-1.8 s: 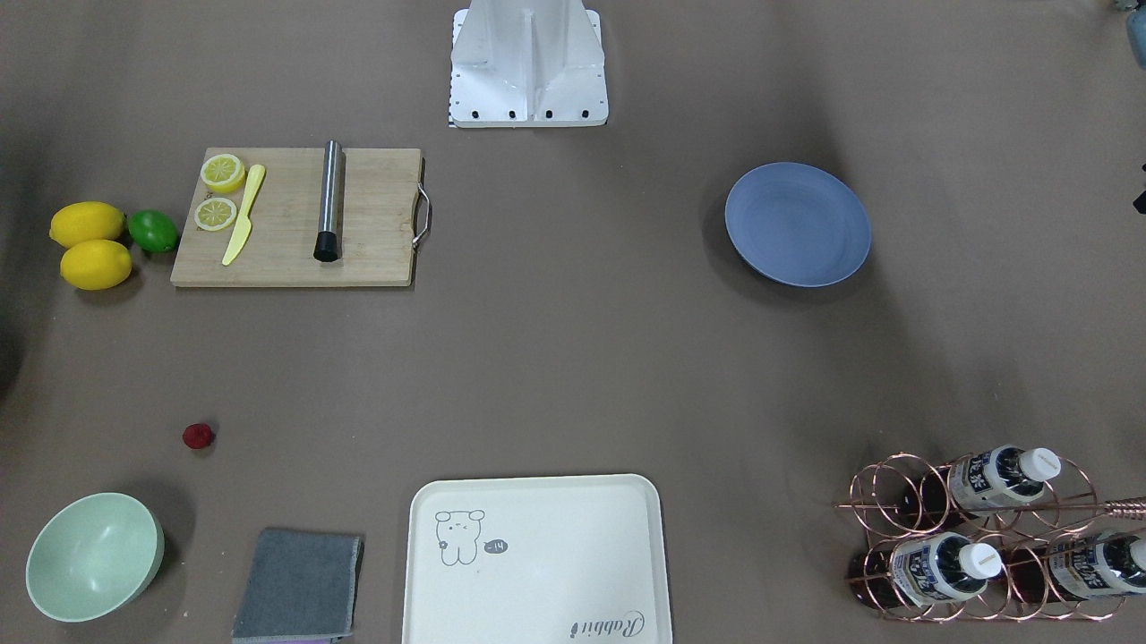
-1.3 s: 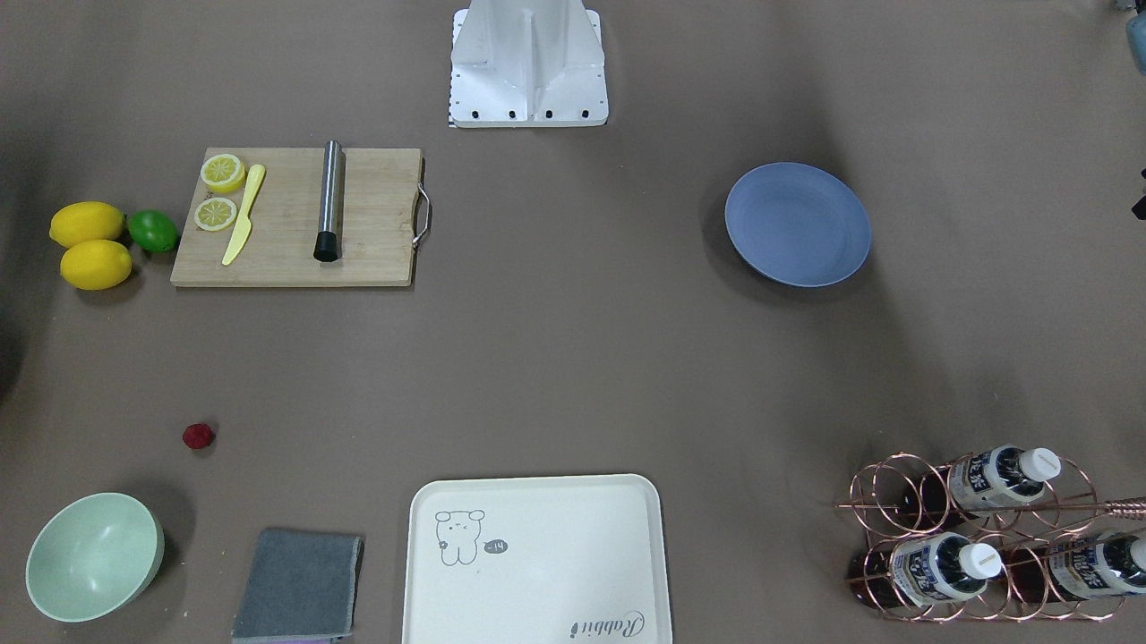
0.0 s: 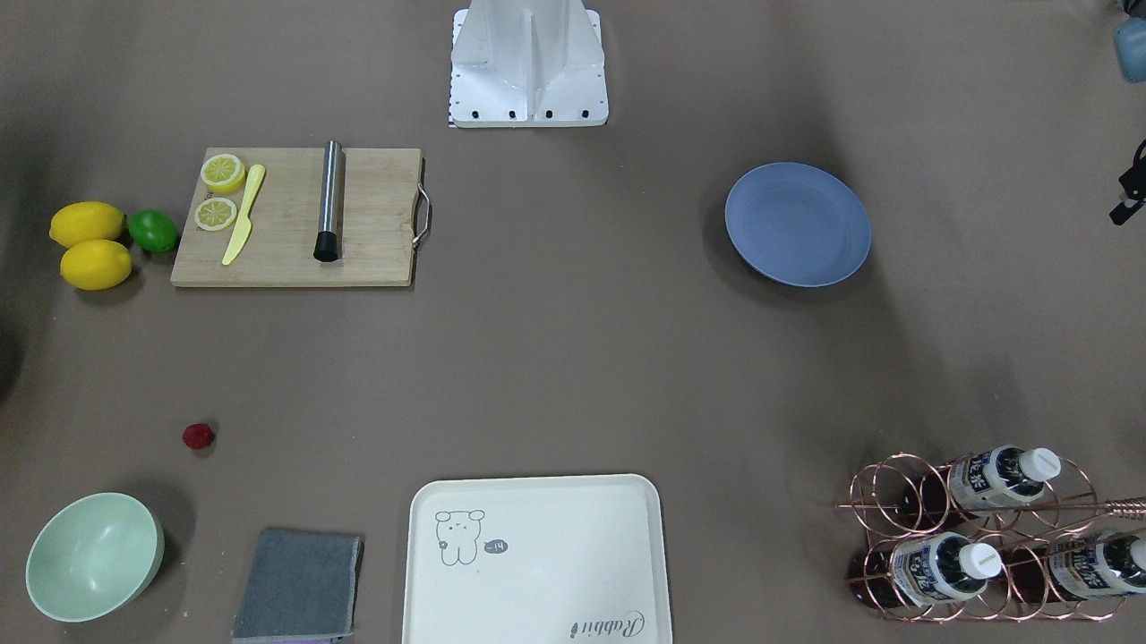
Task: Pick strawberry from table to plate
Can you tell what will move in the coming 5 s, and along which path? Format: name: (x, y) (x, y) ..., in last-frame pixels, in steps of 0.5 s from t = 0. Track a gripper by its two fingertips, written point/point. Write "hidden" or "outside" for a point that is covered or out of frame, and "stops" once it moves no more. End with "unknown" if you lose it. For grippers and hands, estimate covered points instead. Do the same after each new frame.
blue plate: (799, 224) (799, 224) (799, 224) (799, 224) (769, 231) (736, 238) (704, 246) (595, 268) (537, 277) (503, 281) (501, 280)
robot's left gripper: outside/(1114, 223) (1119, 248)/(1058, 237) (991, 245)/(937, 237) (896, 244)/(848, 238) (868, 244)/(833, 238) (849, 242)/(846, 241) (787, 242)/(785, 242) (652, 262)/(650, 262) (583, 267)/(581, 267) (576, 266)/(573, 266) (577, 264)/(569, 264)
robot's right gripper: outside outside outside outside outside outside outside (15, 342)/outside (160, 379)/(84, 395) (206, 415)/(134, 431) (225, 424)/(157, 437)

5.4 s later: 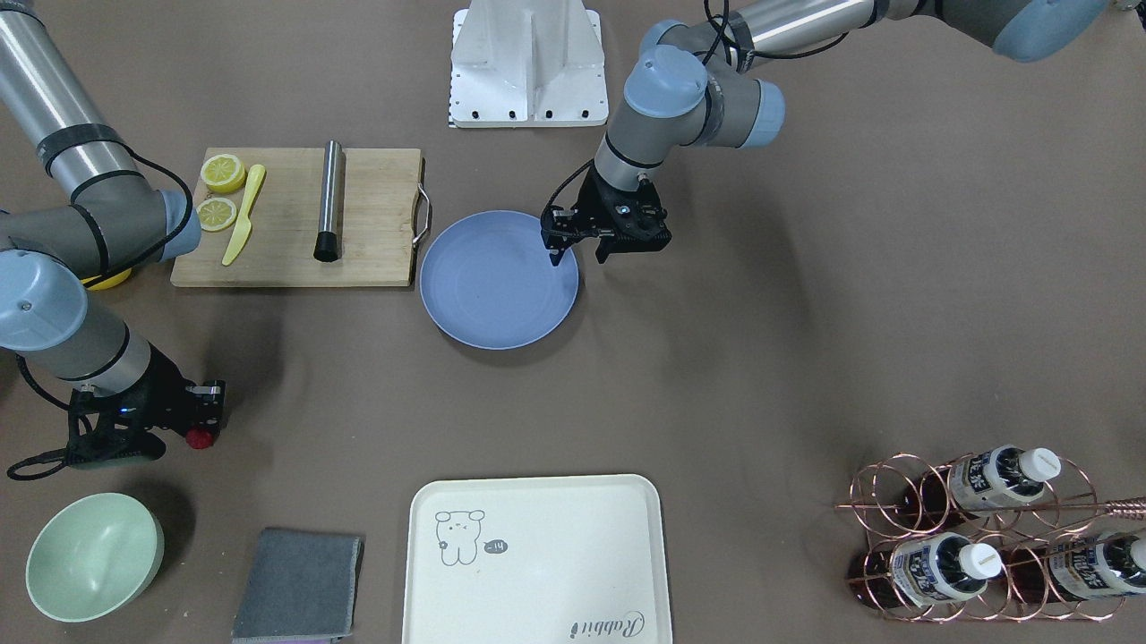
red strawberry: (199, 435) (303, 375) (407, 315) (475, 278) (503, 267) (496, 272) stops
robot's left gripper: (596, 261)/(554, 262) (599, 261)/(558, 262) (702, 282)/(660, 280) (849, 307)/(804, 303) (876, 306)/(829, 302) (912, 297)/(865, 291) (1072, 277)/(1022, 267) outside/(1120, 244) outside/(1140, 228) outside/(1143, 224) outside/(1144, 223)
robot's right gripper: (224, 427)/(192, 432) (251, 421)/(227, 426) (402, 322)/(380, 326) (509, 260)/(489, 262) (513, 264)/(490, 266) (447, 281)/(382, 288) (145, 308)/(64, 327) outside outside outside outside

